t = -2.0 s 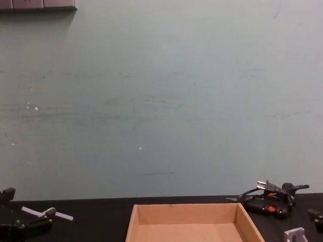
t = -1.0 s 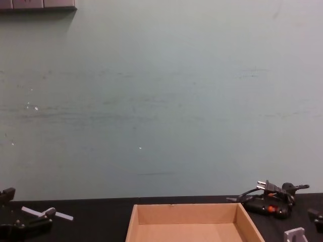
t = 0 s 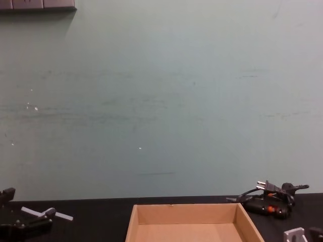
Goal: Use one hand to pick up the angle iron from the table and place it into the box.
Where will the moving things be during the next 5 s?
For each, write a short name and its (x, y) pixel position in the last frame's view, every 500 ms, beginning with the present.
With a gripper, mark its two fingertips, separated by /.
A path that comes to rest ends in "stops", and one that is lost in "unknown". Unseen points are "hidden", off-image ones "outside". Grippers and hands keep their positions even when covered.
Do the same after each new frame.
silver angle bracket: (297, 240) (297, 240) (297, 240) (297, 240) (297, 240) (298, 240) (299, 237) (295, 221) (266, 196) (232, 187) (214, 192)
right gripper: (310, 232)/(322, 217) (293, 237)/(321, 221) (280, 240)/(316, 224) (272, 239)/(308, 224) (271, 238)/(305, 224) (278, 236)/(298, 227) (278, 232)/(296, 223) (272, 208)/(291, 199) (245, 181)/(264, 171) (212, 171)/(230, 163) (194, 177)/(213, 169)

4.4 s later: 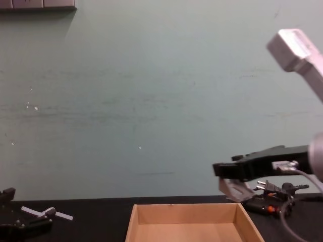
silver angle bracket: (235, 186) (218, 191) (200, 196) (195, 201) (197, 204) (199, 210) (197, 221) (196, 228) stops
right gripper: (215, 170)/(234, 161) (198, 176)/(216, 167) (181, 182)/(199, 174) (175, 187)/(193, 178) (177, 191)/(194, 183) (179, 195)/(197, 186) (176, 196)/(201, 185) (179, 200)/(211, 184) (210, 212)/(242, 187) (250, 221)/(283, 194) outside

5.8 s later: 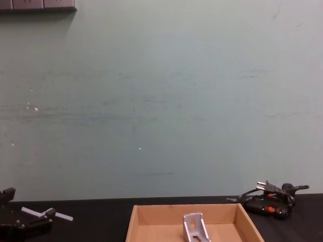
silver angle bracket: hidden hidden hidden hidden hidden hidden (320, 231) (283, 220) (244, 210) (232, 213) (228, 223)
right gripper: outside outside outside outside outside outside outside outside (237, 204)/(246, 200) (225, 208)/(234, 203) (215, 212)/(229, 204)

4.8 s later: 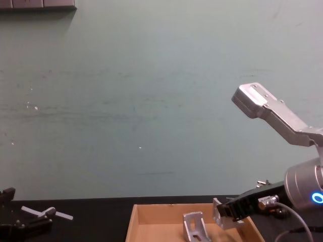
silver angle bracket: (226, 215) (231, 234) stops
right gripper: (218, 210)/(227, 205) (211, 214)/(231, 203) (205, 217)/(238, 201) (224, 224)/(256, 208) (250, 231)/(277, 217) (275, 239)/(298, 226) outside outside outside outside outside

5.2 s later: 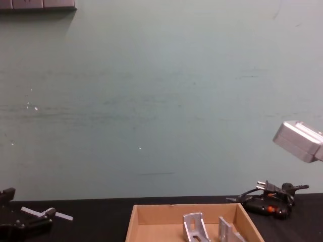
silver angle bracket: hidden hidden hidden hidden hidden (200, 200) (180, 211) (175, 222) (172, 231) stops
right gripper: outside outside outside (267, 241)/(278, 241) (239, 220)/(248, 217) (204, 192)/(211, 186) (182, 201)/(190, 196) (175, 205)/(185, 200) (168, 210)/(181, 203) (160, 214)/(185, 199) (165, 216)/(196, 196)

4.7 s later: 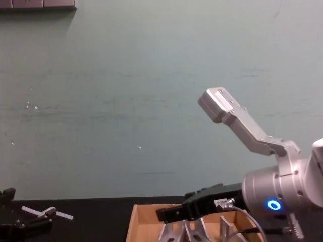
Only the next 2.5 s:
right gripper: (158, 215)/(187, 198) (170, 216)/(202, 194) (189, 214)/(226, 194) (209, 211)/(250, 195) (216, 210)/(259, 194) (216, 210)/(258, 194)

